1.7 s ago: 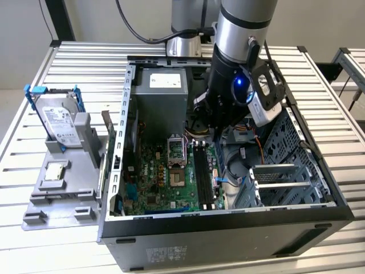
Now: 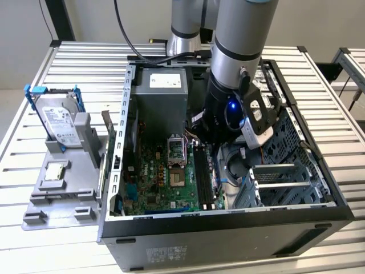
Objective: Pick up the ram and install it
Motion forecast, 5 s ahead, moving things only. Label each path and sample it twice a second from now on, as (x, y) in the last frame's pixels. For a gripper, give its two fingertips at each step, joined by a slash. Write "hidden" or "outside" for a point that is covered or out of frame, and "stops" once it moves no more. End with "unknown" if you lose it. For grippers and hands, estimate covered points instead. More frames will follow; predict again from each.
RAM stick: (216, 160) (215, 162) (214, 164) (214, 167) (213, 169) (212, 169) (212, 170) stops
black two-finger gripper: (213, 156)/(217, 156) (212, 158)/(216, 158) (211, 160)/(215, 160) (211, 163)/(215, 163) (210, 164)/(214, 164) (210, 165)/(214, 165) (209, 166)/(213, 166) (208, 166)/(212, 166) stops

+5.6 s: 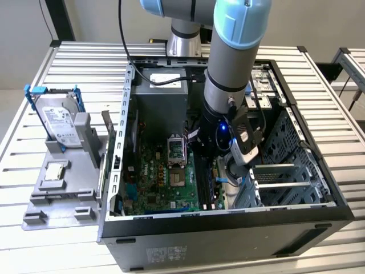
black two-finger gripper: (207, 168)/(211, 168) (206, 169)/(210, 169) (206, 169)/(210, 169) (206, 170)/(210, 170) (206, 170)/(210, 170) (205, 169)/(211, 169) (203, 167)/(214, 167) (204, 161)/(216, 161) (206, 156)/(216, 156) (209, 155)/(214, 155) (210, 155)/(214, 155)

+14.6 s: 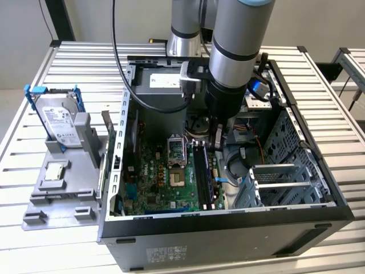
black two-finger gripper: (212, 155)/(213, 152) (212, 155)/(213, 153) (212, 156)/(212, 154) (213, 157)/(212, 154) (213, 157)/(212, 155) (212, 159)/(212, 157) (212, 163)/(211, 161) (210, 167)/(210, 165) (210, 168)/(209, 166) (211, 164)/(210, 161) (212, 160)/(211, 157)

